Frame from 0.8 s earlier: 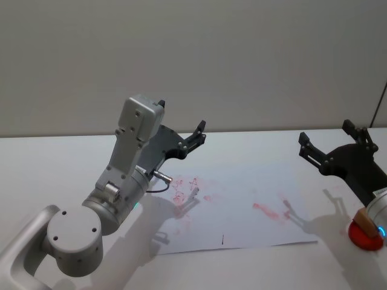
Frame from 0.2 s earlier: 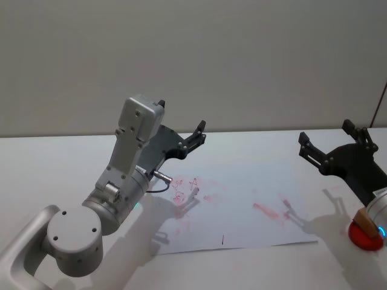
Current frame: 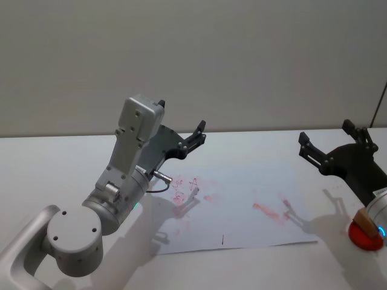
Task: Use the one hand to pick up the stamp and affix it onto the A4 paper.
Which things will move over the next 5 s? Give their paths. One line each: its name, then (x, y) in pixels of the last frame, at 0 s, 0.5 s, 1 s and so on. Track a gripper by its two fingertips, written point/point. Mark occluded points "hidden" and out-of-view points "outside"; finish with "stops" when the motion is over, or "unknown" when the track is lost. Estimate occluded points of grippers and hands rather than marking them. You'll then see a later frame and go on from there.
wooden stamp: (368, 224) (368, 224) (368, 224) (368, 224) (368, 224) (368, 224) (362, 217) (354, 207) (345, 197) (307, 191) (290, 202)
robot's right gripper: (302, 138)/(343, 126) (312, 146)/(353, 134) (347, 179)/outside (356, 204)/outside (359, 223)/outside (353, 227)/outside (357, 224)/(377, 216) (362, 221)/(370, 218) (338, 198)/(346, 195) (298, 189)/(306, 185) (284, 203)/(291, 199)

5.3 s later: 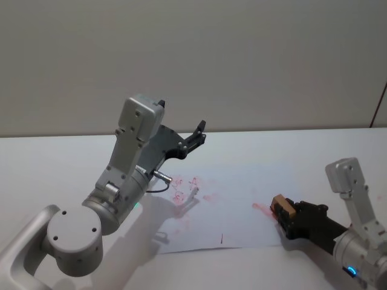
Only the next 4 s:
wooden stamp: (283, 208) (282, 209) (282, 181) (328, 170) (362, 186) (376, 201) (375, 210) (374, 219) (373, 227)
robot's right gripper: (277, 210)/(284, 206) (276, 213)/(283, 209) (276, 181)/(284, 178) (323, 165)/(331, 163) (363, 190)/(372, 188) (371, 203)/(380, 201) (371, 217)/(380, 215) (365, 224)/(382, 218) (356, 228)/outside

